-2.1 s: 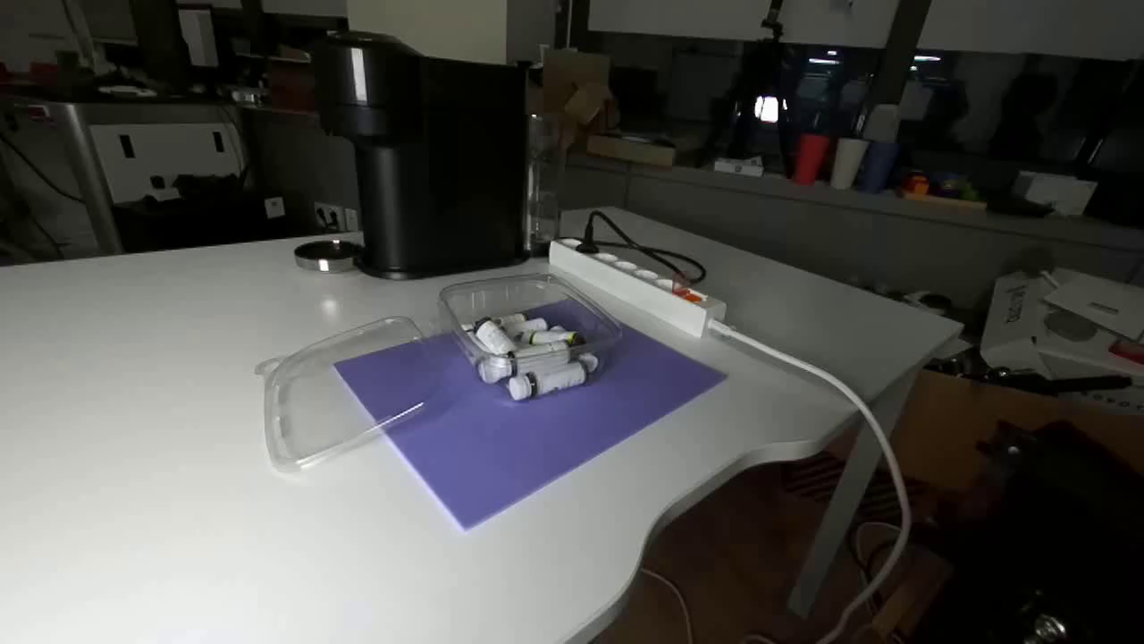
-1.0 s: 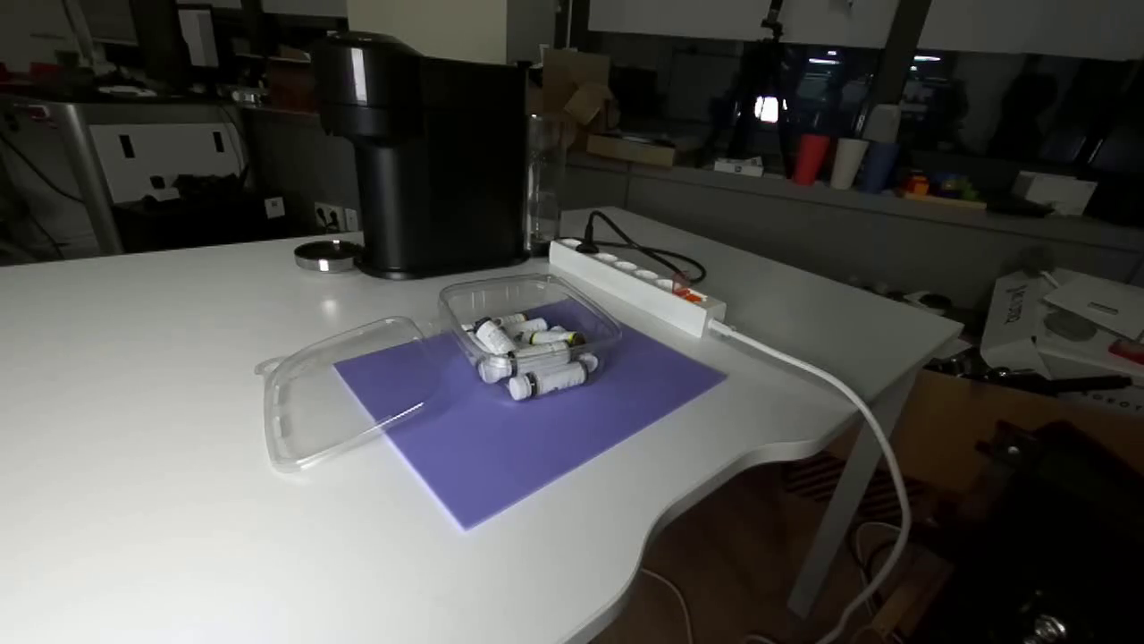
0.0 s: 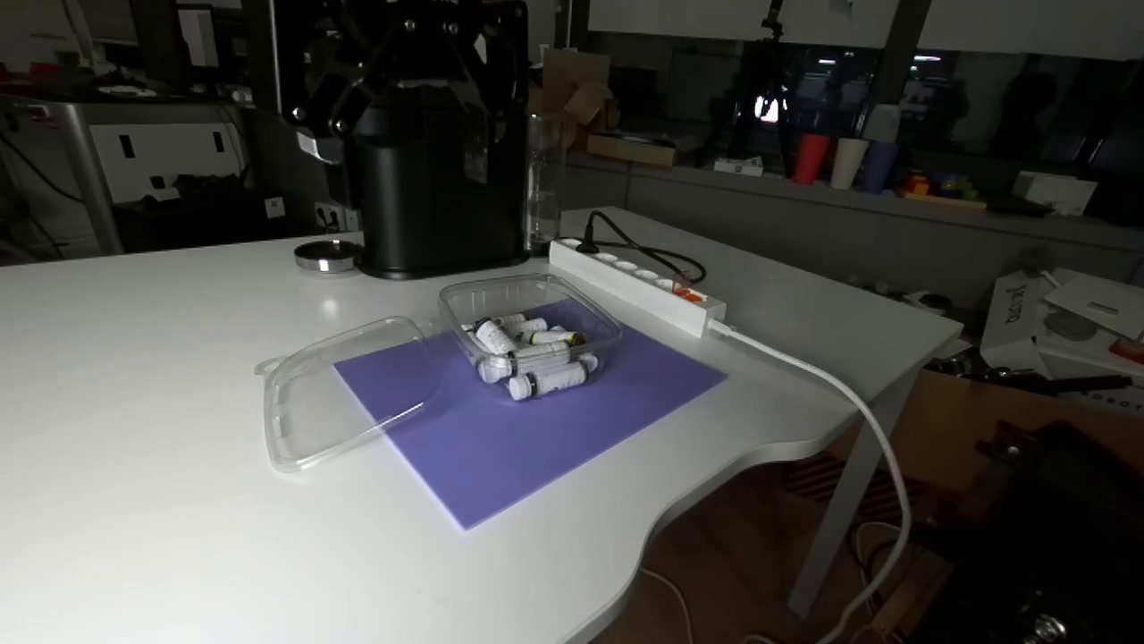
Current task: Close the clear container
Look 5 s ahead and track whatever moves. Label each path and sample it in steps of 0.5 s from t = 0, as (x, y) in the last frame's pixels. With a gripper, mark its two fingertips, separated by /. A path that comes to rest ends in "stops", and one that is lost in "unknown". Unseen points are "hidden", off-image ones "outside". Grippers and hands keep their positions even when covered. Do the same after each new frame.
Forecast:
black two-finger gripper: (345, 204)/(477, 179) (386, 214)/(483, 160) (434, 229)/(465, 141) (429, 230)/(450, 146) (392, 266)/(397, 196) (382, 386)/(385, 306) (397, 413)/(397, 333) (446, 442)/(428, 360) (454, 445)/(434, 367) (457, 438)/(436, 366) (425, 454)/(404, 379)

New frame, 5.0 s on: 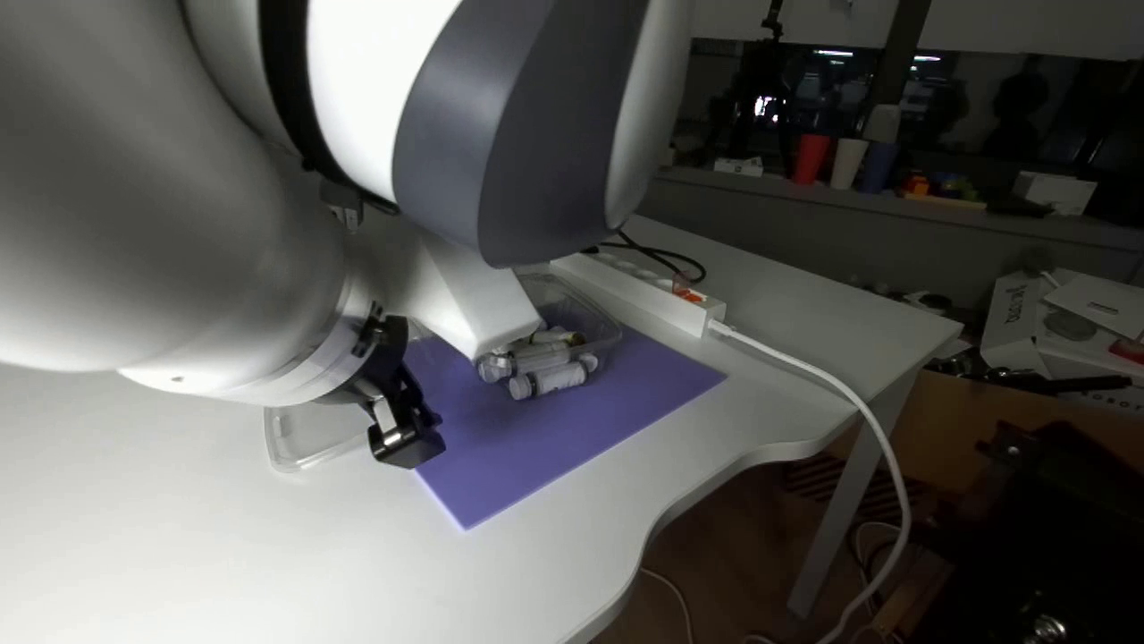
clear plastic lid: (349, 390) (346, 388) (343, 383) (341, 375) (346, 359) (362, 327) (395, 306) (455, 308) (508, 310) stops
black two-finger gripper: (425, 454)/(404, 379) (394, 457)/(383, 388) (360, 457)/(359, 394) (329, 446)/(335, 398) (318, 411)/(324, 395) (331, 356)/(334, 347) (369, 320)/(371, 311) (432, 305)/(436, 297) (488, 295)/(495, 285) (498, 319)/(523, 291) (508, 344)/(551, 296)

